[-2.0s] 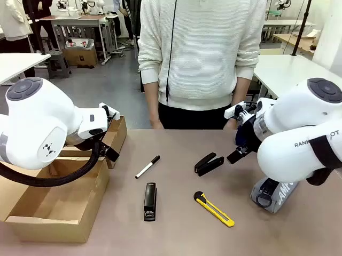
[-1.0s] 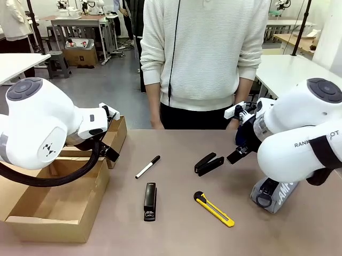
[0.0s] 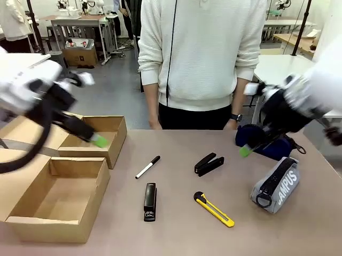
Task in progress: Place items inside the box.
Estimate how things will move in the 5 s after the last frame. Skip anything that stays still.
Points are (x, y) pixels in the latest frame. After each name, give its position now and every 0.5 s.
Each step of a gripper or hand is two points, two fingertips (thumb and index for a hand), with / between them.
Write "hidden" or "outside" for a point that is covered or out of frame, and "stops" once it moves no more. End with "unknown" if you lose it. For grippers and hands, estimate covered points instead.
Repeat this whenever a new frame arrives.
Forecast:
grey CAMPUS pencil case: (276, 185) (276, 185) (276, 185) (276, 185) (276, 185) (276, 186) (244, 155) (205, 119) (143, 103) (104, 114) (92, 133)
hand on the left: (161, 133)/(158, 141) (160, 133)/(158, 141) (160, 133)/(158, 141) (160, 133)/(158, 141) (160, 133)/(157, 141) (159, 132)/(156, 140) (168, 124)/(165, 130) (177, 109)/(174, 116) (138, 92)/(130, 99) (105, 102)/(94, 104) (95, 129)/(83, 124)
hand on the right: (224, 132)/(226, 140) (223, 132)/(226, 140) (223, 132)/(226, 140) (217, 121)/(217, 129) (219, 121)/(220, 129) (261, 165)/(271, 176) (242, 141)/(249, 152) (201, 107)/(201, 114) (192, 100)/(193, 105) (207, 113)/(209, 119) (219, 128)/(222, 135)
robot's left gripper: (110, 146)/(97, 139) (5, 100)/(9, 112) outside outside stops
robot's right gripper: (258, 148)/(239, 155) outside outside outside outside outside outside outside outside outside outside/(332, 149)

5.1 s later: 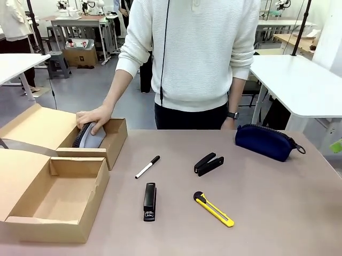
navy blue pencil case: (266, 142) (266, 142) (266, 142) (266, 142) (266, 142) (266, 142) (268, 141) (278, 141) (307, 153) (304, 155) (289, 147)
white pen with black cap: (148, 167) (148, 167) (148, 167) (148, 167) (148, 167) (148, 167) (148, 167) (148, 167) (148, 167) (150, 165) (149, 150)
hand on the left: (93, 134)/(81, 128) (95, 134)/(80, 131) (102, 128)/(84, 124) (113, 123)/(104, 123) (137, 126)/(133, 132) (146, 132)/(142, 139) (144, 131)/(140, 139) (153, 130)/(150, 138) (157, 133)/(153, 142) (154, 144)/(147, 155) (149, 147)/(146, 153)
hand on the right: (222, 131)/(224, 139) (222, 131)/(224, 139) (220, 130)/(223, 138) (217, 130)/(220, 138) (216, 130)/(218, 138) (214, 129)/(218, 137) (213, 130)/(216, 138) (215, 130)/(217, 138) (220, 130)/(223, 138) stops
robot's right gripper: outside/(334, 149) (316, 124)/(306, 136) (286, 121)/(280, 131) (274, 136)/(269, 145) (267, 143)/(264, 148) (266, 141)/(264, 144) (265, 143)/(265, 143) (275, 135)/(275, 136) (311, 159)/(311, 160) (298, 156)/(299, 157) (298, 149)/(299, 150)

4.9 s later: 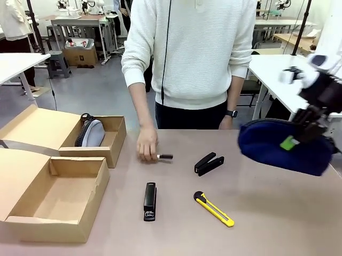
navy blue pencil case: (286, 147) (301, 151) (266, 145) (218, 138) (192, 146) (112, 144) (90, 141) (85, 153) (85, 167) (78, 177) (64, 183)
white pen with black cap: (156, 156) (122, 123) (110, 128) (103, 142) (102, 145) hidden hidden hidden hidden hidden hidden
hand on the left: (156, 153)/(154, 160) (120, 122)/(116, 126) (128, 111)/(124, 116) (145, 107)/(143, 112) (148, 131)/(144, 138) (147, 131)/(143, 139) (146, 131)/(142, 139) outside outside outside (163, 192)/(150, 203)
hand on the right: (219, 129)/(222, 137) (216, 130)/(219, 138) (216, 129)/(219, 137) (217, 127)/(219, 135) (215, 130)/(219, 138) (212, 130)/(215, 138) (212, 130)/(215, 138) (213, 130)/(216, 138) outside outside outside
robot's right gripper: (285, 148)/(285, 149) (307, 152)/(308, 153) (294, 150)/(295, 151) (219, 136)/(218, 137) (191, 147)/(191, 148) (119, 154)/(117, 154) (90, 139)/(88, 139) (87, 153)/(85, 153) (85, 166)/(83, 166) (82, 174)/(79, 174) (78, 165)/(75, 164)

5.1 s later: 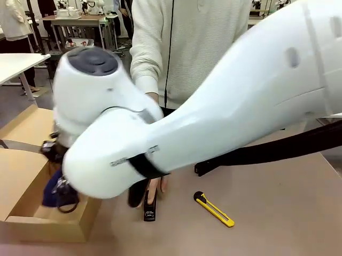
navy blue pencil case: (61, 184) (39, 192) (39, 190) (47, 191) (59, 192) (65, 193) stops
black stapler: (150, 202) hidden hidden hidden hidden hidden hidden hidden hidden hidden (110, 140)
hand on the left: (163, 192)/(150, 203) (160, 174)/(151, 185) (133, 137)/(124, 145) (115, 127)/(107, 133) (128, 114)/(124, 119) outside outside outside outside outside outside
robot's right gripper: (68, 171)/(65, 171) (46, 177)/(43, 177) (48, 179)/(45, 178) (56, 179)/(53, 178) (66, 186)/(63, 185) (69, 194)/(66, 194) (79, 195)/(56, 191) (79, 187)/(51, 181) (94, 186)/(57, 179) (117, 188)/(81, 182) (111, 168)/(76, 154)

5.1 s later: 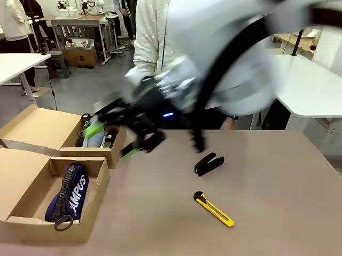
yellow utility knife: (214, 209) (214, 209) (214, 209) (213, 209) (171, 181) (129, 154) (104, 140) (105, 143) stops
hand on the left: outside (172, 118)/(169, 125) (208, 170)/(201, 174) (219, 201)/(222, 212) (175, 172)/(174, 182) (131, 143)/(127, 152) (122, 119)/(117, 128) (148, 118)/(145, 126) (149, 131)/(145, 138) stops
hand on the right: (221, 130)/(224, 138) (221, 130)/(223, 138) (223, 129)/(226, 136) (226, 128)/(230, 131) (223, 129)/(226, 134) (219, 130)/(222, 137) (215, 130)/(218, 138) (212, 130)/(215, 138) (210, 130)/(213, 138) outside outside
robot's right gripper: (118, 159)/(86, 139) (222, 151)/(213, 120) (292, 124)/(296, 88) outside outside outside outside (335, 140)/outside (246, 146)/(241, 137) (244, 154)/(242, 150) (211, 147)/(212, 160)

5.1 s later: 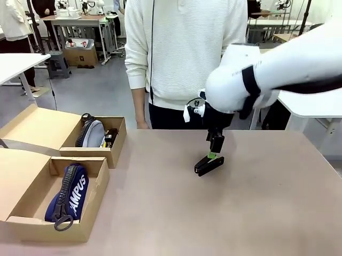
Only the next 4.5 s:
black stapler: (209, 164) (209, 164) (209, 165) (210, 166) (211, 167) (218, 171) (226, 176) (233, 182) (224, 188) (125, 184)
cardboard box with hinged lid: (71, 137) (71, 137) (76, 137) (84, 137) (93, 138) (94, 138) stops
hand on the left: (150, 131)/(146, 139) (134, 124)/(126, 124) (122, 118)/(113, 117) (114, 112)/(104, 115) (106, 106)/(96, 113) (110, 109)/(102, 115) (118, 115)/(111, 117) (122, 117)/(116, 119) (122, 116)/(116, 121) (122, 118)/(114, 123)
hand on the right: outside (162, 111)/(161, 117) (151, 114)/(149, 123) (134, 119)/(130, 133) (117, 123)/(110, 143) (111, 128)/(107, 147) (108, 133)/(109, 149) (107, 135)/(111, 147) (107, 135)/(114, 140) (111, 142)/(116, 148)
robot's right gripper: (209, 143)/(210, 158) (211, 147)/(215, 162) (207, 149)/(216, 164) (202, 159)/(213, 173) (206, 167)/(209, 171) (207, 167)/(212, 173) (216, 171)/(218, 178) (231, 184)/(233, 195) (217, 185)/(219, 196) (131, 184)/(122, 191)

